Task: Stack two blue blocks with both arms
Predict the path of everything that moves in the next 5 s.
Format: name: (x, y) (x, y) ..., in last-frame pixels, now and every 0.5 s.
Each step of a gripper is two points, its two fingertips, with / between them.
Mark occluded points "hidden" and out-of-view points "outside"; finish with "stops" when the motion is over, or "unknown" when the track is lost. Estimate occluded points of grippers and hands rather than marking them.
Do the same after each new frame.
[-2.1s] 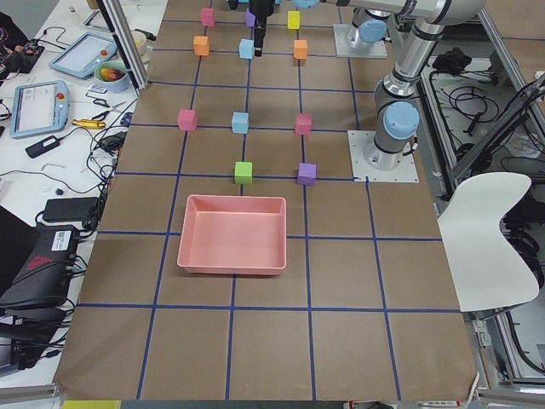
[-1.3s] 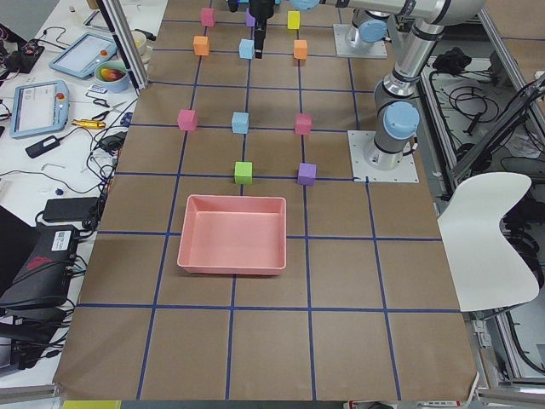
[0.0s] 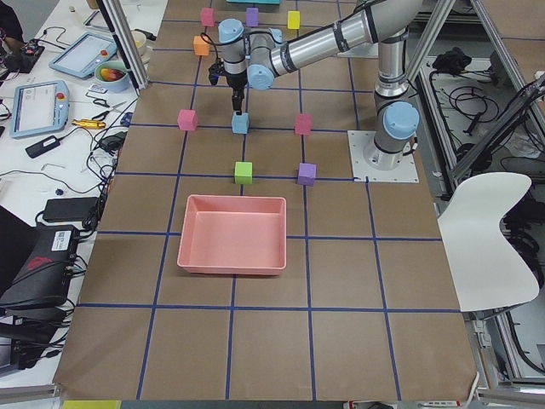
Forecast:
light blue block: (240, 123) (240, 123) (240, 123) (240, 123) (240, 122) (239, 121) (238, 119) (237, 117) (238, 114) (239, 110) (240, 106)
light blue block: hidden (246, 49) (246, 49) (246, 49) (246, 48) (248, 48) (258, 54) (268, 59) (273, 66) (275, 75) (276, 84)
robot's left gripper: (239, 116)/(242, 100) (239, 125)/(242, 110) (242, 132)/(245, 117) (242, 133)/(245, 118) (242, 133)/(245, 119) (240, 129)/(242, 120) (238, 128)/(240, 119) (239, 127)/(240, 118) (238, 125)/(240, 116) (239, 119)/(241, 110) (241, 115)/(243, 106)
robot's right gripper: outside (257, 10)/outside (245, 35)/(249, 24) (242, 48)/(247, 38) (245, 56)/(250, 45) (246, 56)/(249, 49) (253, 66)/(253, 58) (273, 83)/(272, 76) (278, 87)/(277, 80) stops

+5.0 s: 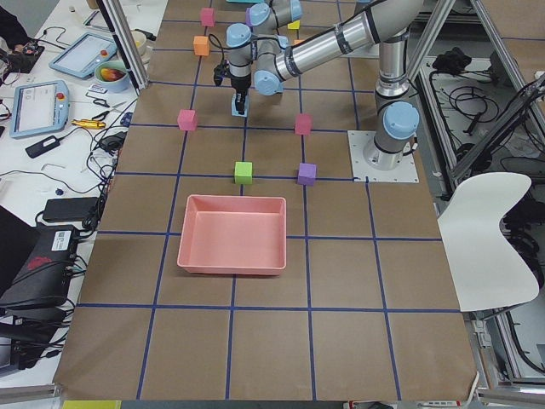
light blue block: (240, 106) (242, 102) (249, 94) (260, 83) (272, 72) (275, 69) stops
robot's left gripper: (241, 115)/(243, 106) (243, 113)/(245, 104) (248, 104)/(249, 95) (261, 87)/(261, 79) (274, 80)/(274, 72) (277, 79)/(277, 71) (277, 80)/(277, 72) (279, 82)/(279, 74) (278, 83)/(279, 75) (278, 83)/(278, 72) (271, 75)/(273, 61)
robot's right gripper: (277, 90)/(277, 82) (274, 87)/(274, 75) (259, 51)/(263, 41) (266, 22)/(270, 11) (271, 2)/outside outside outside outside outside stops

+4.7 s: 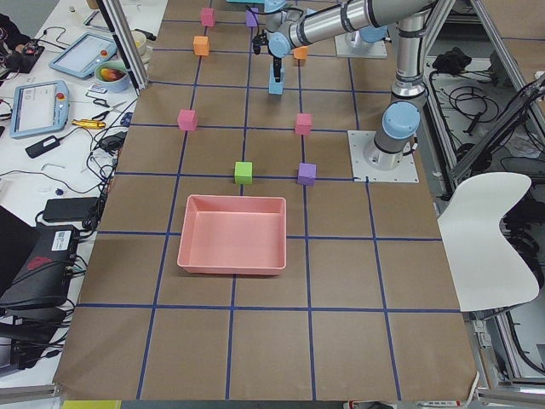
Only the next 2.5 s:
robot's left gripper: (276, 81)/(277, 68) (266, 71)/(268, 57) (253, 73)/(257, 57) (251, 60)/(255, 44) stops

